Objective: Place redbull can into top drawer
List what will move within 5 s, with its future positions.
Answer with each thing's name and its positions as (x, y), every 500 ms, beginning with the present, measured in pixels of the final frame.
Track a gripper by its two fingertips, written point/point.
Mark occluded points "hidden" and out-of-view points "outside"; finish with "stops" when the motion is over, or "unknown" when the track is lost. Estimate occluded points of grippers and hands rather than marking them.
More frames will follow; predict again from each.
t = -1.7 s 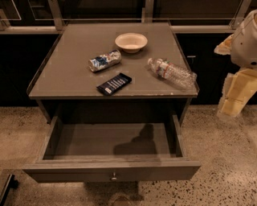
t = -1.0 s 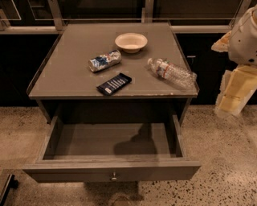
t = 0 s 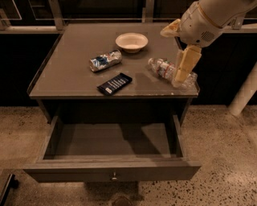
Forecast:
robot gripper: (161, 33)/(176, 85) (138, 27)/(154, 76) (128, 26)/(145, 72) (125, 27)/(141, 71) (122, 28)/(137, 70) (115, 27)/(130, 67) (108, 29)/(124, 68) (102, 33)/(118, 70) (97, 40)/(113, 74) (96, 46)/(109, 76) (96, 53)/(105, 73)

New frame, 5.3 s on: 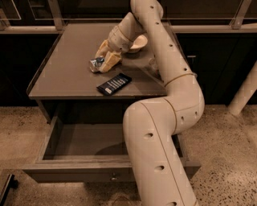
silver and blue Red Bull can: (105, 62) (104, 61) (104, 62) (104, 58) (108, 55) (120, 37) (121, 17) (120, 22) (117, 30) (116, 49) (119, 80)
robot gripper: (96, 57)/(102, 70) (95, 56)/(100, 69) (94, 56)/(100, 70) (93, 52)/(100, 67) (98, 47)/(105, 64) (108, 26)/(114, 48) (108, 2)/(113, 31) (108, 6)/(111, 36) (106, 14)/(107, 43) (106, 33)/(105, 60) (113, 66)/(108, 89)

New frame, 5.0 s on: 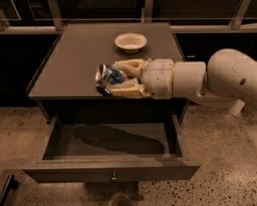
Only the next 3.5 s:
silver and blue Red Bull can: (119, 80) (120, 99) (121, 107) (127, 117) (133, 127) (134, 132) (134, 132) (134, 137)
robot gripper: (113, 66)/(108, 89) (116, 85)/(109, 106) (116, 93)/(110, 114) (124, 104)/(116, 122) (131, 115)/(123, 131) (133, 121)/(124, 136) (133, 121)/(124, 136) (131, 123)/(122, 139)

